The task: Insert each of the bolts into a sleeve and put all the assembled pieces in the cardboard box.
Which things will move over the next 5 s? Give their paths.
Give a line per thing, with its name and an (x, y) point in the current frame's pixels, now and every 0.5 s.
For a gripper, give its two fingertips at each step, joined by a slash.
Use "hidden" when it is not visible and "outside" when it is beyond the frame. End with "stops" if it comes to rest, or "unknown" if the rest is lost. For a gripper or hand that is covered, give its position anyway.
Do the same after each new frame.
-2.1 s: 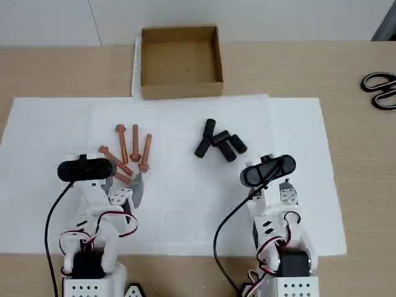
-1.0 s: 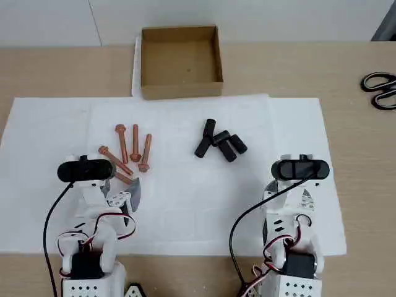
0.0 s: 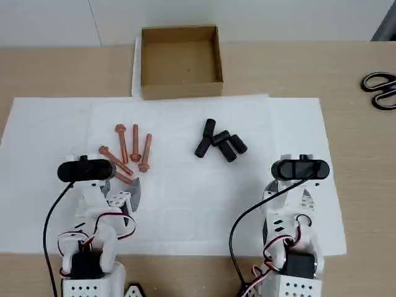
left gripper: (110, 176)/(139, 177) (110, 176)/(139, 177) (110, 176)/(139, 177) (109, 175)/(139, 176) (109, 174)/(139, 175) (84, 161)/(115, 159) (75, 153)/(106, 149) (78, 154)/(109, 149) (80, 156)/(111, 151) (82, 158)/(112, 153) (83, 158)/(113, 155)
right gripper: (275, 179)/(301, 176) (275, 179)/(301, 176) (275, 179)/(301, 176) (274, 179)/(301, 176) (273, 179)/(301, 176) (281, 183)/(317, 177) (276, 174)/(310, 163) (258, 161)/(286, 149) (239, 150)/(263, 139) (228, 144)/(249, 134) (229, 146)/(250, 135)

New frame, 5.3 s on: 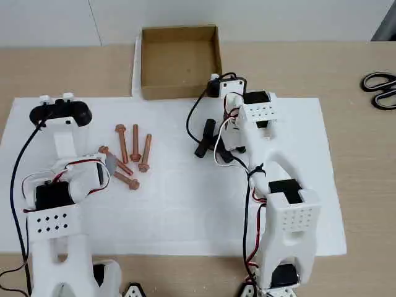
copper-coloured bolt: (123, 143) (123, 143) (123, 143) (123, 143) (123, 143) (123, 143) (123, 143) (123, 143) (123, 143) (121, 142) (113, 124)
black sleeve: (238, 144) (239, 144) (240, 145) (242, 145) (245, 144) (247, 144) (247, 144) (247, 144) (247, 144) (247, 144) hidden
left gripper: (84, 159)/(114, 155) (84, 159)/(114, 155) (84, 159)/(114, 155) (85, 156)/(115, 152) (95, 142)/(123, 138) (102, 134)/(128, 130) (105, 136)/(130, 132) (109, 138)/(130, 134) (114, 137)/(127, 135) (118, 136)/(125, 135) (109, 116)/(117, 115)
right gripper: (230, 147)/(251, 135) (232, 147)/(250, 137) (234, 147)/(249, 138) (236, 146)/(248, 139) (239, 145)/(250, 138) (240, 145)/(251, 138) (240, 145)/(251, 138) (240, 145)/(251, 138) (240, 145)/(251, 138) (240, 145)/(251, 138) (242, 130)/(253, 123)

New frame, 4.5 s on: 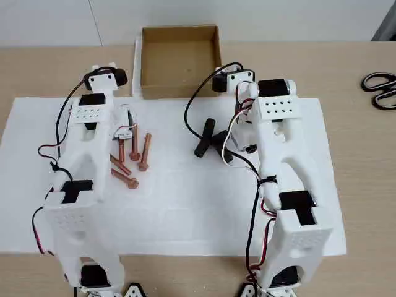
copper-coloured bolt: (121, 142) (113, 124) (110, 103) (109, 100) (109, 112) (121, 110) (151, 113) (175, 120) (194, 129) (199, 133) (201, 135)
black sleeve: (247, 144) hidden (263, 121) hidden hidden hidden (222, 165) (217, 168) (209, 172) stops
left gripper: (118, 136)/(125, 135) (109, 116)/(117, 115) (105, 93)/(113, 93) (104, 90)/(113, 89) (102, 101)/(112, 100) (114, 98)/(123, 97) (146, 105)/(156, 104) (170, 113)/(180, 113) (189, 124)/(200, 123) (194, 128)/(206, 127) (197, 130)/(208, 130)
right gripper: (240, 145)/(251, 138) (242, 130)/(253, 123) (250, 127)/(264, 120) (254, 134)/(269, 127) (252, 144)/(266, 138) (231, 160)/(245, 155) (218, 164)/(233, 159) (209, 169)/(224, 164) (202, 175)/(217, 168) stops

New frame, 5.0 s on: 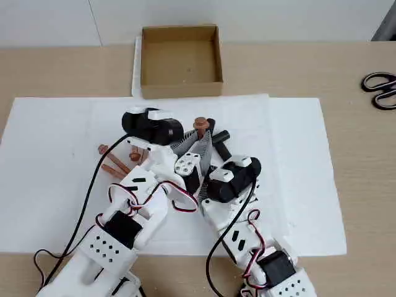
copper-coloured bolt: (201, 135) (202, 140) (203, 146) (205, 153) (206, 157) hidden (213, 170) hidden hidden hidden hidden
left gripper: (197, 130)/(208, 130) (197, 135)/(208, 136) (199, 142)/(210, 143) (201, 151)/(212, 152) (200, 152)/(225, 159) (190, 138)/(218, 145) (145, 126)/(173, 127) (119, 133)/(148, 130) (99, 144)/(131, 139) (79, 154)/(114, 148) (75, 157)/(111, 150)
right gripper: (201, 176)/(216, 169) (202, 176)/(216, 169) (202, 176)/(217, 169) (202, 175)/(217, 168) (202, 175)/(217, 168) (201, 176)/(216, 169) (205, 175)/(221, 170) (203, 142)/(218, 137) (200, 101)/(214, 97) (197, 60)/(209, 56) (196, 60)/(211, 55)

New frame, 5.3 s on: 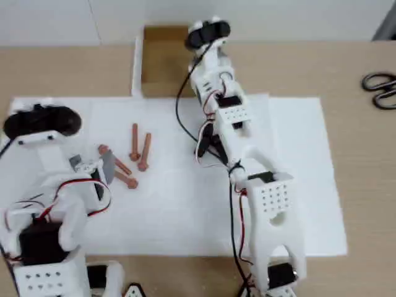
left gripper: (75, 157)/(111, 150) (75, 157)/(111, 150) (75, 157)/(111, 150) (75, 157)/(111, 150) (75, 157)/(111, 150) (75, 157)/(111, 150) (75, 157)/(111, 150) (76, 157)/(111, 150) (76, 158)/(111, 151) (79, 155)/(113, 148) (84, 153)/(112, 142)
right gripper: (196, 66)/(213, 61) (197, 38)/(220, 31) (222, 53)/(249, 42) (217, 93)/(242, 83) (212, 134)/(234, 124) (211, 153)/(232, 142) (216, 155)/(231, 146) (225, 153)/(237, 147) (236, 152)/(249, 145) (245, 153)/(259, 145) (250, 154)/(264, 147)

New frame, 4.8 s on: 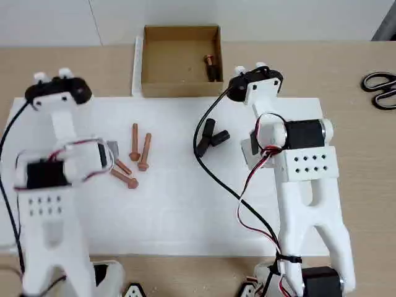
copper-coloured bolt: (114, 159) (114, 159) (114, 159) (114, 159) (114, 159) (114, 159) (111, 163) (113, 153) (113, 132) (115, 115) (123, 123)
copper-coloured bolt: (121, 177) (121, 177) (121, 177) (121, 177) (121, 177) (121, 177) (102, 192) (68, 197) (41, 183) (30, 176) hidden
left gripper: (84, 150)/(115, 144) (84, 158)/(108, 140) (95, 163)/(116, 145) (98, 163)/(119, 147) (97, 161)/(118, 145) (98, 164)/(119, 148) (101, 162)/(112, 154) (105, 150)/(114, 144) (105, 126)/(114, 121) (108, 106)/(118, 102) (118, 111)/(130, 109)
right gripper: (250, 154)/(264, 147) (250, 154)/(264, 147) (250, 154)/(264, 147) (250, 154)/(264, 147) (250, 154)/(264, 147) (250, 154)/(264, 147) (250, 154)/(264, 147) (250, 154)/(264, 147) (250, 154)/(264, 147) (251, 152)/(265, 146) (256, 145)/(271, 139)

